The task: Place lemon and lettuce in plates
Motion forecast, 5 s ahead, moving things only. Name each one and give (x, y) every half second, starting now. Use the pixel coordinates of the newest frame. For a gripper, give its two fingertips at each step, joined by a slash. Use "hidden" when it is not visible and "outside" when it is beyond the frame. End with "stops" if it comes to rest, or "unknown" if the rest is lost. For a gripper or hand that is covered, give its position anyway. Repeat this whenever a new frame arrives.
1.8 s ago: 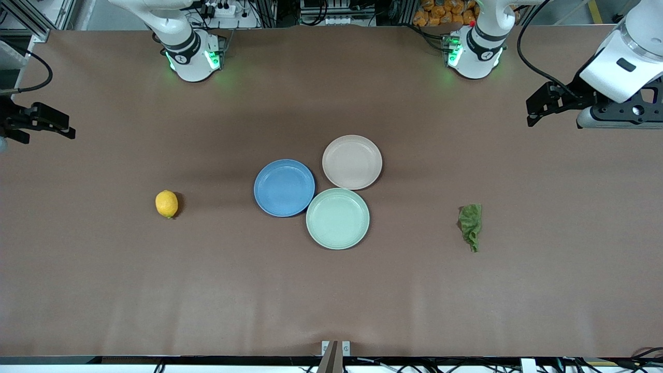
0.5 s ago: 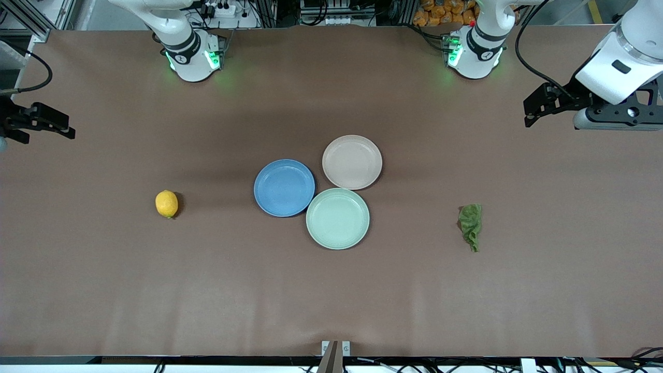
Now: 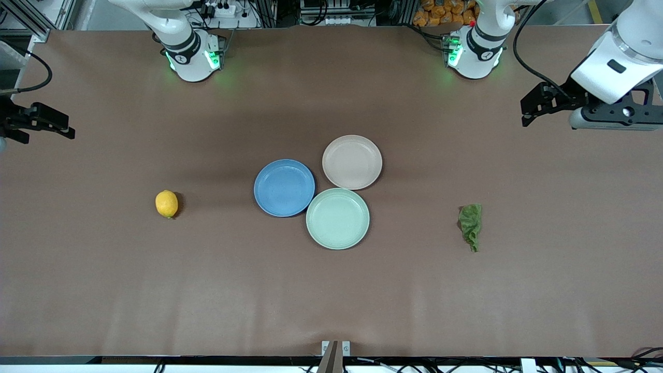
robot's left gripper: (525, 123)/(570, 125) (522, 123)/(567, 125) (524, 123)/(569, 125) (524, 123)/(568, 125) (523, 123)/(567, 125) (522, 124)/(566, 126) (516, 135)/(559, 137) (496, 165)/(534, 167) (482, 188)/(516, 191) (469, 206)/(502, 210) (461, 214)/(491, 218)
robot's right gripper: (31, 140)/(72, 135) (30, 139)/(72, 135) (30, 139)/(71, 135) (30, 139)/(71, 135) (30, 139)/(71, 135) (29, 139)/(71, 135) (29, 139)/(70, 135) (30, 140)/(72, 136) (40, 153)/(80, 149) (62, 167)/(99, 163) (84, 182)/(118, 178)

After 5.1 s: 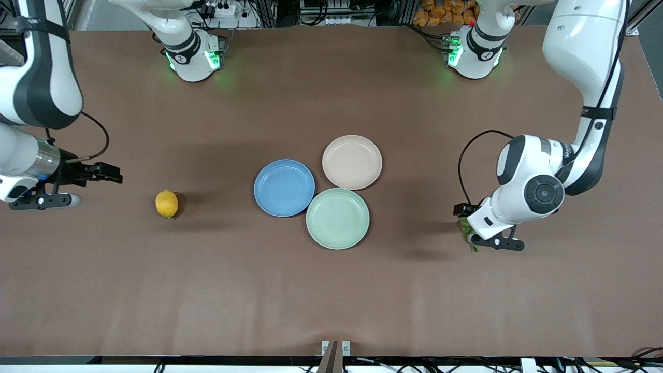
green lettuce leaf: (470, 226) (470, 226) (470, 226) (470, 226) (470, 226) (472, 226) (470, 228) (457, 222) hidden hidden hidden
robot's left gripper: (460, 215)/(490, 219) (459, 220)/(488, 224) (465, 226)/(492, 230) (459, 227)/(486, 231) (458, 227)/(483, 231) (465, 229)/(470, 229) (468, 231)/(469, 232) (457, 229)/(458, 229) (431, 214)/(432, 214) (389, 192)/(390, 192) (367, 175)/(368, 175)
robot's right gripper: (87, 183)/(120, 180) (101, 188)/(132, 185) (111, 196)/(141, 193) (123, 198)/(152, 195) (132, 200)/(160, 198) (142, 203)/(169, 200) (146, 205)/(172, 203) (149, 207)/(175, 205) (153, 208)/(179, 206) (156, 209)/(180, 208) (161, 210)/(177, 209)

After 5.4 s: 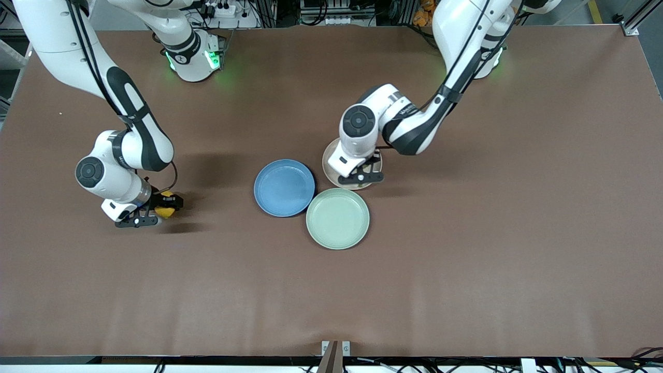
yellow lemon: (165, 205) (173, 206) (199, 207) (222, 201) (245, 194) (263, 190) (270, 191) (275, 191) stops
robot's left gripper: (357, 165)/(358, 165) (349, 155)/(352, 155) (340, 159)/(362, 158) (364, 184)/(393, 181) (400, 200)/(429, 199) (426, 202)/(457, 204) (445, 192)/(476, 194) (463, 172)/(495, 172) (486, 171)/(520, 169) (500, 166)/(539, 168) (513, 152)/(555, 155)
robot's right gripper: (162, 209)/(178, 208) (169, 211)/(184, 210) (196, 211)/(212, 211) (218, 204)/(235, 205) (241, 196)/(258, 197) (255, 191)/(272, 191) (264, 194)/(281, 194) (269, 196)/(287, 195) (265, 195)/(291, 195) (262, 197)/(288, 198) (245, 203)/(273, 205)

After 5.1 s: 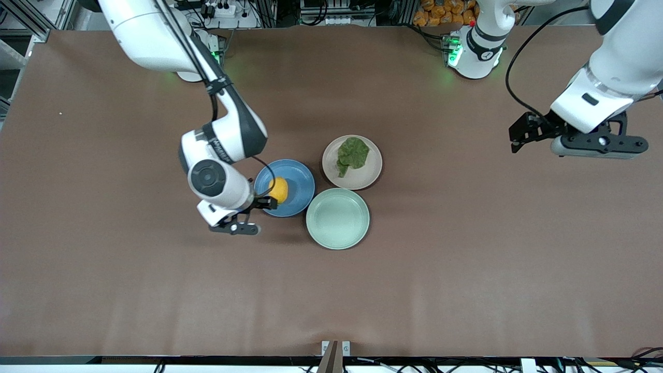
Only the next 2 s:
robot's left gripper: (514, 150)/(557, 153) (522, 131)/(566, 134) (529, 120)/(574, 123) (538, 120)/(583, 121) (538, 122)/(584, 123)
robot's right gripper: (240, 204)/(269, 206) (210, 209)/(241, 209) (168, 212)/(200, 211) (136, 208)/(169, 206) (97, 196)/(133, 195)

